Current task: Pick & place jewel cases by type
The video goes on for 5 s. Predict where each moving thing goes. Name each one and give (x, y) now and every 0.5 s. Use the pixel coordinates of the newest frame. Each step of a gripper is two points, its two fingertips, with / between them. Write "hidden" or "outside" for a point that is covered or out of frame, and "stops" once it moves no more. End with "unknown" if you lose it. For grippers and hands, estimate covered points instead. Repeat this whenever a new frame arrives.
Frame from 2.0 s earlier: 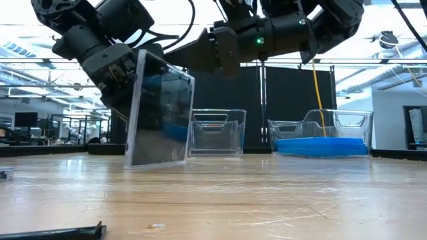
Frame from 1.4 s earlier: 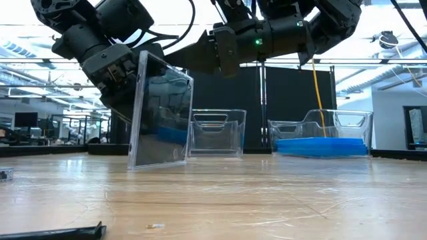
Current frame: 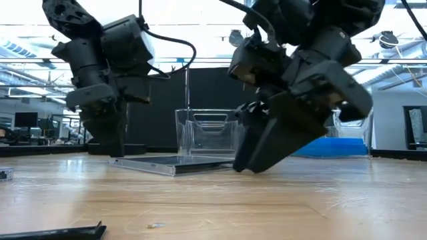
clear jewel case with black back: (176, 164) (171, 163) (172, 138) (164, 119) (173, 120) (175, 121) (171, 117) stops
left gripper: (117, 159)/(122, 158) (137, 158)/(142, 157) (141, 161)/(146, 159) (143, 161)/(147, 159) (132, 166)/(137, 164) (140, 165)/(145, 163) (140, 166)/(145, 164) (145, 137)/(151, 135) (139, 79)/(145, 76) (148, 56)/(153, 55) (156, 67)/(164, 66)
right gripper: (254, 172)/(237, 170) (223, 173)/(213, 164) (203, 121)/(197, 116) (191, 83)/(186, 78) (189, 113)/(187, 109) (189, 111)/(187, 107) (187, 103)/(185, 98) stops

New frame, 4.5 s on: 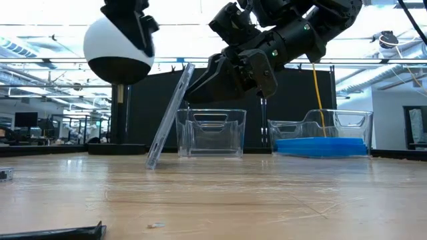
clear jewel case with black back: (170, 117) (171, 117) (172, 118) (169, 118) (159, 116) (150, 115) (146, 115) (145, 116) (135, 128) (116, 153) (111, 159)
left gripper: (148, 56)/(153, 55) (156, 67)/(164, 66) (163, 78)/(176, 76) (168, 76)/(183, 71) (170, 55)/(182, 41) (173, 35)/(182, 12) (175, 31)/(185, 12) (175, 32)/(186, 18) (175, 31)/(186, 17) (161, 33)/(171, 19) (109, 53)/(121, 47)
right gripper: (186, 101)/(184, 97) (187, 103)/(185, 98) (188, 104)/(186, 100) (186, 101)/(184, 97) (181, 92)/(179, 87) (176, 82)/(174, 77) (172, 76)/(170, 71) (172, 76)/(170, 70) (172, 99)/(169, 91) (147, 128)/(145, 123) (165, 164)/(156, 155)

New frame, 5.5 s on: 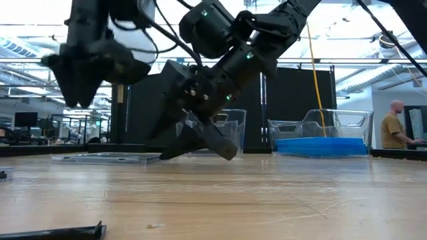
clear jewel case with black back: (111, 159) (111, 159) (113, 159) (118, 159) (122, 159) (128, 143) (128, 143) (127, 143) (127, 129) (137, 115) (144, 107)
left gripper: (71, 107)/(85, 108) (79, 156)/(95, 152) (82, 155)/(101, 151) (87, 156)/(106, 152) (90, 157)/(110, 153) (91, 159)/(111, 153) (91, 159)/(111, 153) (91, 159)/(111, 153) (105, 151)/(124, 144) (113, 136)/(130, 124) (119, 128)/(134, 110)
right gripper: (161, 158)/(149, 137) (163, 162)/(155, 142) (163, 162)/(155, 144) (163, 162)/(155, 144) (164, 162)/(155, 144) (151, 127)/(147, 107) (151, 128)/(147, 108) (152, 127)/(149, 122) (150, 108)/(148, 103) (151, 80)/(149, 76) (156, 64)/(154, 60)

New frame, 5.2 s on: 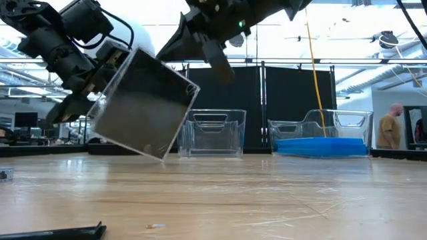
clear jewel case with black back: (144, 105) (148, 140) (150, 166) (150, 166) (139, 165) (158, 165) (183, 167) (171, 165) (165, 164) stops
left gripper: (121, 127)/(135, 107) (116, 125)/(129, 108) (109, 131)/(121, 117) (95, 157)/(113, 150) (108, 159)/(124, 147) (101, 161)/(116, 147) (104, 163)/(119, 147) (121, 161)/(135, 148) (135, 160)/(148, 149) stops
right gripper: (158, 61)/(156, 57) (210, 68)/(208, 60) (240, 86)/(234, 72) (209, 135)/(185, 109) (186, 159)/(179, 135) (209, 152)/(201, 132) (227, 162)/(211, 140) (213, 168)/(204, 146) (204, 166)/(198, 146) (201, 167)/(194, 148) (199, 168)/(191, 149)

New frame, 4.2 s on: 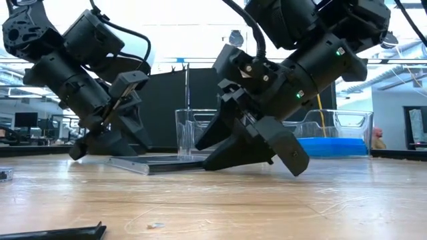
clear jewel case with black back: (166, 164) (166, 164) (165, 164) (165, 158) (167, 145) (163, 131) (165, 126) (176, 134) (179, 136) (178, 134) (161, 120)
left gripper: (137, 159)/(151, 148) (137, 159)/(151, 148) (137, 159)/(150, 148) (137, 159)/(150, 148) (136, 160)/(150, 149) (137, 160)/(151, 149) (146, 156)/(158, 142) (168, 119)/(175, 106) (173, 109)/(178, 98) (170, 109)/(174, 98) (150, 133)/(159, 118)
right gripper: (203, 167)/(196, 147) (200, 167)/(193, 149) (198, 168)/(190, 150) (192, 158)/(185, 139) (183, 131)/(179, 108) (166, 100)/(167, 84) (161, 89)/(163, 76) (165, 107)/(167, 90) (166, 109)/(167, 92) (166, 105)/(166, 89) (161, 83)/(168, 68)

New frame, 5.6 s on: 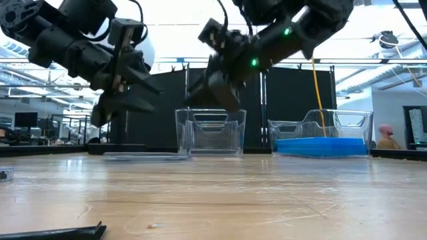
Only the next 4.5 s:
clear plastic jewel case: (5, 174) (5, 174) (5, 174) (5, 174) (5, 174) (5, 174) (2, 175) (44, 171) (85, 168) (119, 165)
left gripper: (155, 110)/(163, 91) (149, 90)/(153, 69) (118, 93)/(121, 76) (102, 123)/(110, 111) (69, 154)/(77, 147) outside outside outside outside (1, 163)/(13, 153)
right gripper: (183, 103)/(187, 90) (220, 98)/(213, 90) (251, 91)/(244, 86) (230, 117)/(225, 113) (204, 132)/(201, 129) (222, 131)/(204, 131) (244, 137)/(218, 141) (227, 145)/(205, 142) (210, 154)/(193, 143) (197, 161)/(183, 144)

